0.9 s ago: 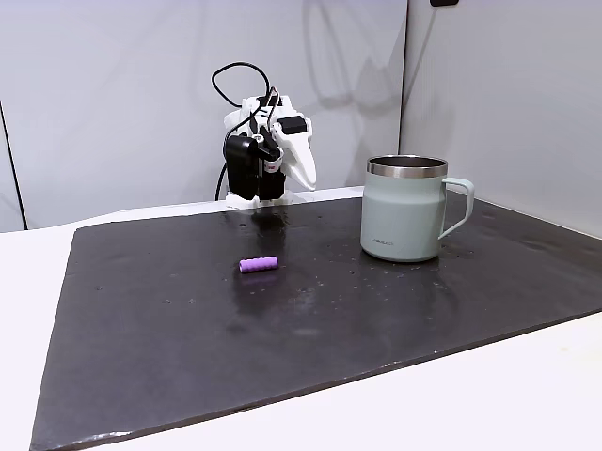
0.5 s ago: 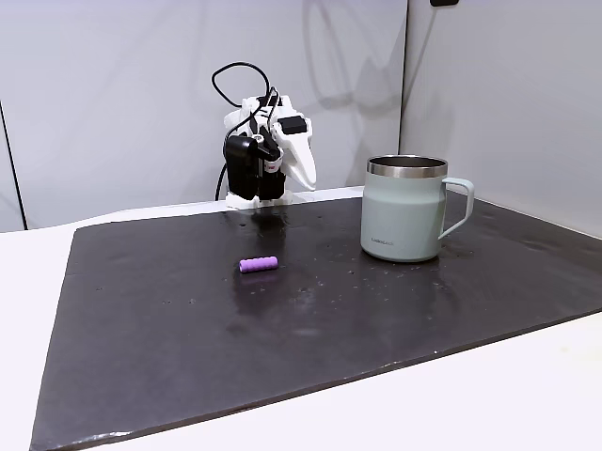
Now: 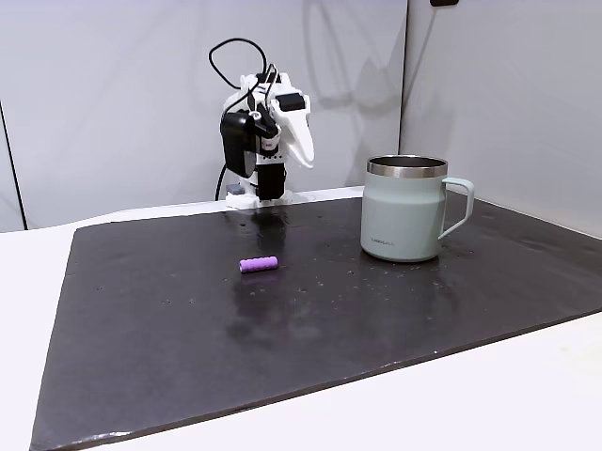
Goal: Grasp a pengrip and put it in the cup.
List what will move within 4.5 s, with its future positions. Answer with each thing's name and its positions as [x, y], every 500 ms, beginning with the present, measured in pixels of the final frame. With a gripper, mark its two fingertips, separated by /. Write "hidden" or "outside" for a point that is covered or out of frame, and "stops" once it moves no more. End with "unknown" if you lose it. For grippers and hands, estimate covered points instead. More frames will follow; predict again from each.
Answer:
purple pen grip: [259, 264] [259, 264] [259, 264] [259, 264] [259, 264] [258, 264] [255, 247] [258, 161] [321, 94] [388, 97]
white robot gripper: [311, 163]/[309, 167] [285, 125]/[283, 131] [264, 148]/[259, 153] [257, 214]/[248, 212] [257, 252]/[248, 243] [254, 273]/[248, 263] [247, 253]/[246, 248] [250, 163]/[249, 161] [316, 94]/[310, 93] [386, 98]/[377, 98]

